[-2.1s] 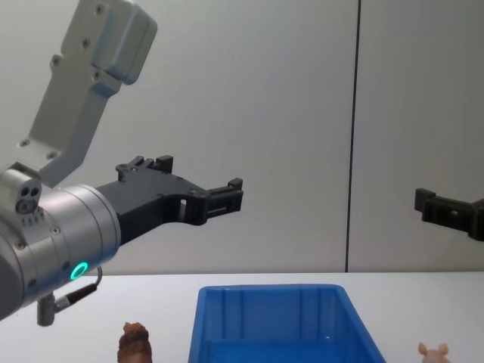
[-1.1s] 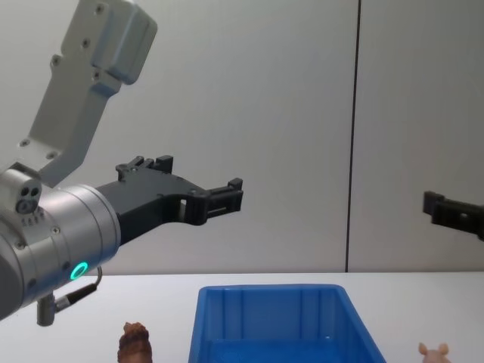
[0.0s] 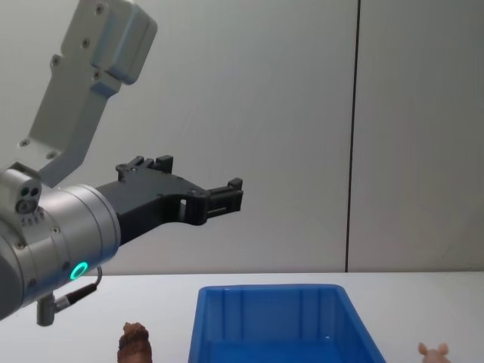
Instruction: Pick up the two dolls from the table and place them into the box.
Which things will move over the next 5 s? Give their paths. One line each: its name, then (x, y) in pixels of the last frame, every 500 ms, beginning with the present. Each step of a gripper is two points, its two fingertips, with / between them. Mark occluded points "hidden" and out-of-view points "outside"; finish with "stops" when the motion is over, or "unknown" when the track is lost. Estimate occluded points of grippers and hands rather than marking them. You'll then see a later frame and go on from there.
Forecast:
blue toy duck: hidden hidden hidden hidden hidden (449, 265) (398, 259) (329, 316) (298, 356) (283, 357) (282, 357)
right gripper: outside outside outside outside outside (442, 277)/(467, 267) (392, 271)/(415, 262) (330, 279)/(361, 264) (337, 292)/(379, 274) (380, 303)/(430, 284) (414, 341)/(466, 322)

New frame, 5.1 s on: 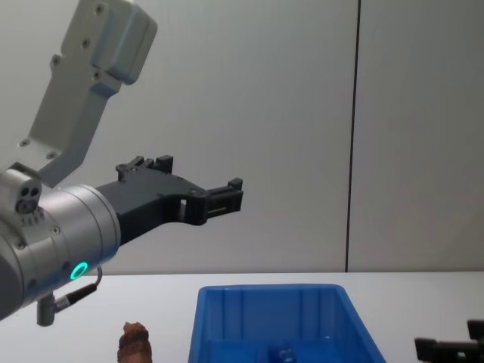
pink toy pig: hidden (436, 358) (436, 358) (430, 358) (408, 317) (386, 276) hidden hidden hidden hidden hidden
left gripper: (166, 163)/(237, 187) (166, 163)/(237, 187) (166, 163)/(237, 187) (166, 163)/(237, 187) (166, 163)/(237, 187) (166, 163)/(237, 187) (166, 163)/(237, 187) (166, 163)/(237, 187) (166, 164)/(236, 188) (165, 165)/(235, 190) (153, 179)/(224, 205)
right gripper: (421, 349)/(473, 330) outside outside outside outside (367, 280)/(383, 270) (344, 280)/(371, 267) (306, 279)/(350, 263) (338, 281)/(386, 263) (387, 283)/(435, 266) (421, 285)/(469, 267)

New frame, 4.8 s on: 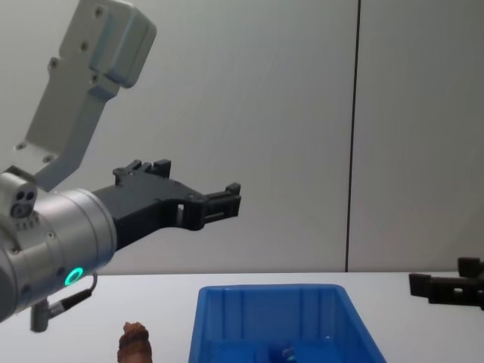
brown toy lion: (135, 351) (135, 351) (135, 351) (135, 351) (135, 351) (135, 351) (135, 351) (140, 348) (150, 332) (151, 269) (172, 267)
left gripper: (164, 166)/(234, 191) (131, 212)/(203, 238) (97, 275)/(172, 299) (86, 316)/(161, 338) (88, 335)/(162, 350) (90, 355)/(163, 361) (101, 361)/(165, 361) (117, 361)/(153, 361) (123, 345)/(150, 351) (125, 279)/(151, 290) (144, 244)/(177, 259)
right gripper: (416, 284)/(464, 267) (426, 285)/(474, 267) (429, 285)/(478, 267) stops

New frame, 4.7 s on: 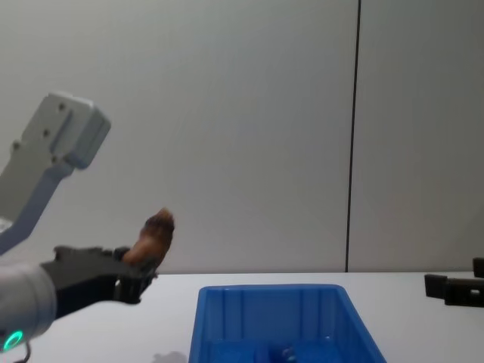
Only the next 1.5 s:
blue toy duck: (282, 357) (286, 357) (290, 357) (293, 358)
brown toy lion: (151, 244) (186, 283) (221, 322) (249, 353)
left gripper: (126, 253)/(151, 266) (156, 238)/(195, 254) (187, 223)/(238, 242) (211, 210)/(273, 232)

